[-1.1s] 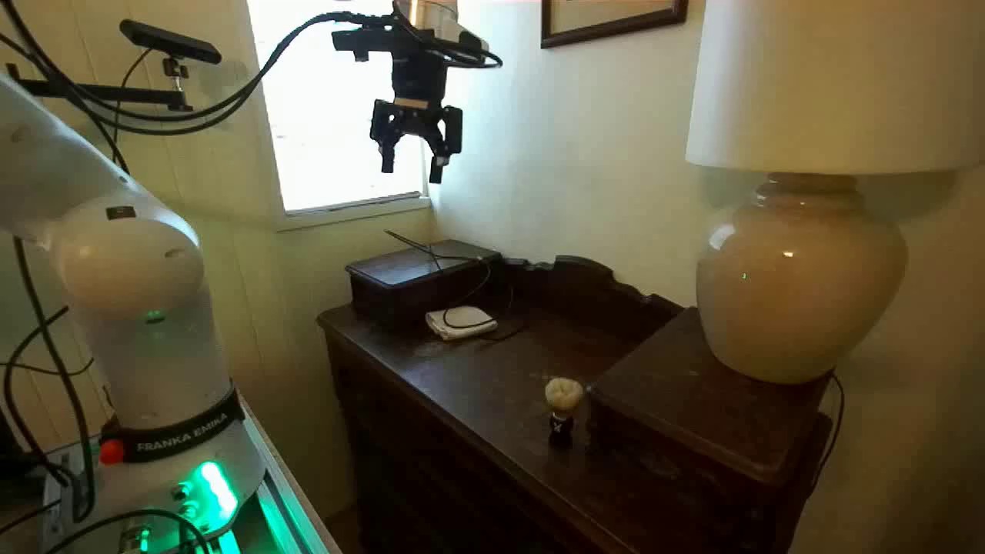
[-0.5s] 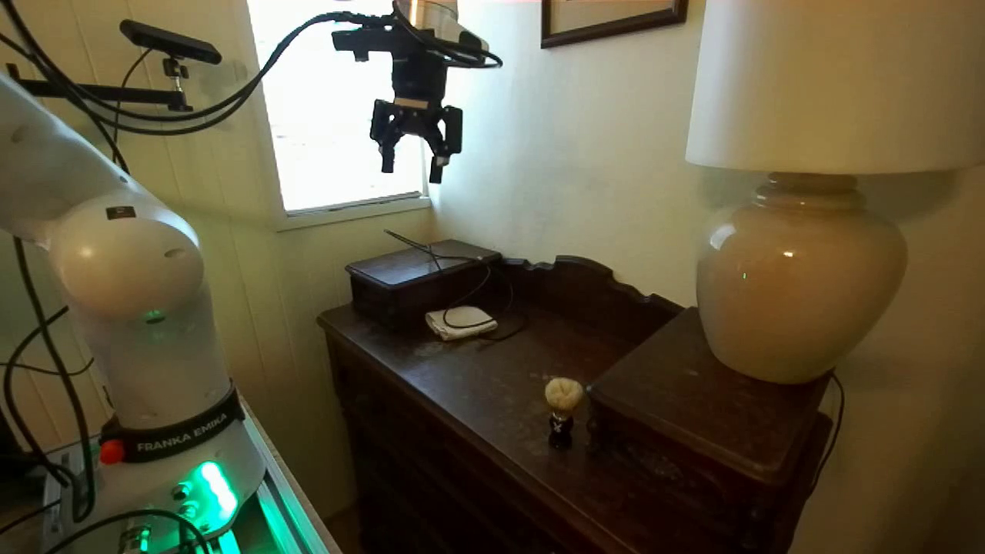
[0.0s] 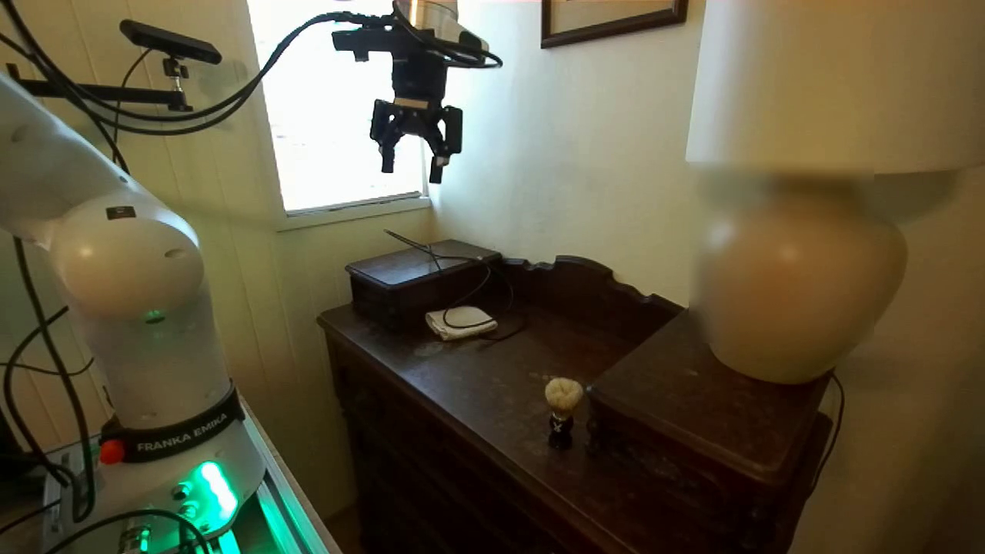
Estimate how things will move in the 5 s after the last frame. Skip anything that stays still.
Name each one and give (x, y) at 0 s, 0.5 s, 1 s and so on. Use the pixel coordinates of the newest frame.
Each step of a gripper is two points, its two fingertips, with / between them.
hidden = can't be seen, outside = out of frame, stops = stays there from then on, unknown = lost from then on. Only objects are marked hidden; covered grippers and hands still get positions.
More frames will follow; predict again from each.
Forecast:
gripper: (436, 183)/(392, 175) (471, 156)/(426, 154) (520, 96)/(474, 109) (532, 87)/(487, 103) (585, 33)/(543, 64) (623, 6)/(583, 44) outside/(615, 39) outside/(625, 37) outside/(640, 32) outside/(644, 32) outside/(669, 17)

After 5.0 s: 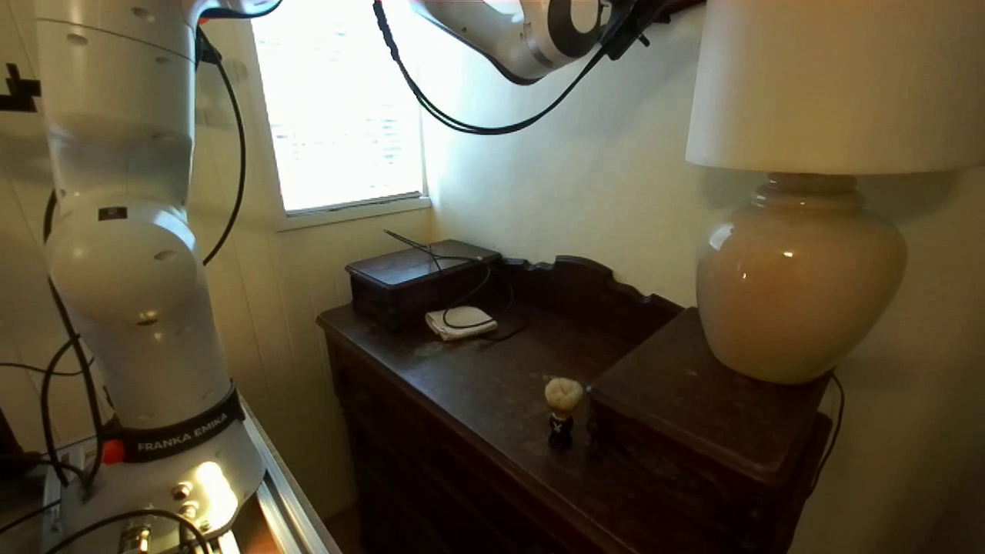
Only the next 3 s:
gripper: outside/(669, 17) outside/(670, 18) outside/(673, 24) outside/(672, 37) (667, 0)/(618, 44) (623, 17)/(565, 47) (572, 23)/(514, 42)

